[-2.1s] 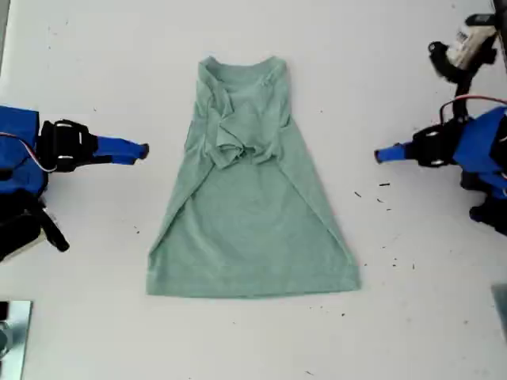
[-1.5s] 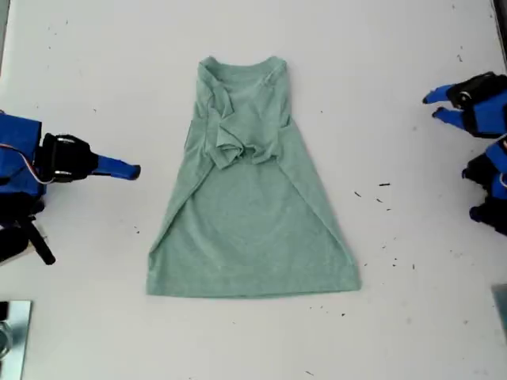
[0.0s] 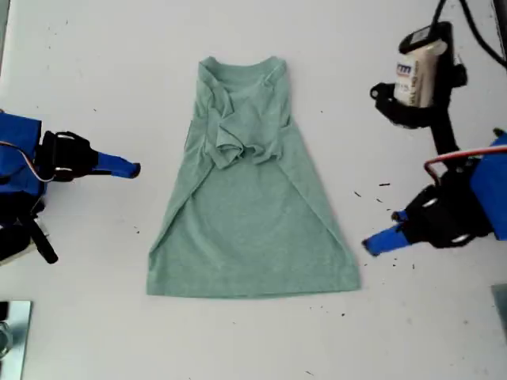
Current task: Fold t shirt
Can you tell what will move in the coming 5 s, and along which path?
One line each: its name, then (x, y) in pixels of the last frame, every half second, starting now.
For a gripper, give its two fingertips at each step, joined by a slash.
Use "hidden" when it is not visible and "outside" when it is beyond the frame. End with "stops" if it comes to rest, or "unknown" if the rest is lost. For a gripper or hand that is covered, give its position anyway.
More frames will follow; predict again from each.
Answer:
green t-shirt: (248, 199) (248, 199) (252, 198) (261, 196) (266, 195) (256, 195) (253, 196) (250, 198) stops
robot's left gripper: (138, 176)/(138, 176) (138, 178)/(138, 178) (137, 182)/(137, 182) (137, 184)/(137, 184) (137, 184)/(137, 184) (136, 187)/(136, 187) (136, 187)/(136, 187) (135, 191)/(135, 191) (117, 210)/(117, 210) (126, 259)/(126, 259) (153, 275)/(172, 280)
robot's right gripper: (397, 218)/(379, 232) (383, 232)/(349, 259) (363, 229)/(335, 248) (351, 236)/(350, 236) (347, 234)/(347, 235) (286, 250)/(282, 252) (278, 252)/(252, 267) (349, 207)/(341, 213) (398, 180)/(394, 182) stops

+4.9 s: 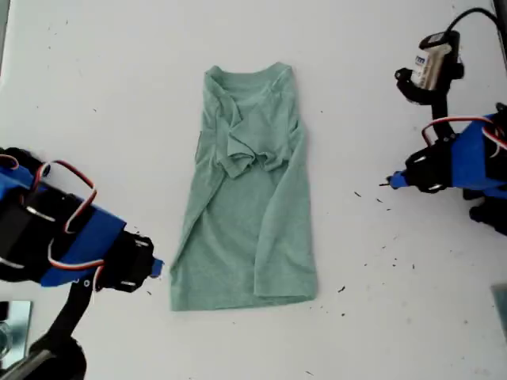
green t-shirt: (249, 198) (249, 198) (242, 196) (233, 199) (237, 195) (250, 193) stops
robot's left gripper: (152, 275)/(154, 275) (170, 265)/(196, 272) (171, 260)/(178, 261) (160, 263)/(160, 263) (216, 253)/(217, 253) (250, 260)/(261, 264) (246, 258)/(264, 264) (163, 236)/(167, 236) (121, 219)/(122, 218) (129, 232)/(145, 233) (202, 282)/(224, 292)
robot's right gripper: (395, 178)/(392, 179) (395, 178)/(392, 180) (397, 185)/(395, 187) (396, 186)/(393, 187) (395, 187)/(392, 189) (394, 189)/(392, 191) (393, 189)/(391, 190) (394, 189)/(391, 190) (394, 189)/(392, 191) (384, 199)/(361, 214) (323, 243)/(288, 270)

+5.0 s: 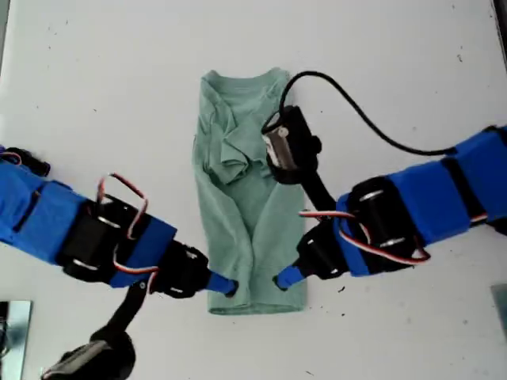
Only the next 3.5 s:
green t-shirt: (251, 192) (251, 192) (251, 191) (249, 222) (247, 192) (244, 172) (242, 161) (239, 149)
robot's left gripper: (202, 282)/(224, 292) (210, 283)/(232, 293) (217, 279)/(222, 281) (222, 322)/(222, 323) (240, 275)/(240, 275) (234, 184)/(243, 185) (159, 105)/(168, 95) (138, 145)/(141, 141)
robot's right gripper: (323, 243)/(288, 270) (310, 262)/(278, 283) (301, 277)/(296, 280) (292, 308)/(290, 310) (276, 211)/(274, 212) (267, 137)/(254, 143) (310, 70)/(294, 68) (375, 134)/(363, 132)

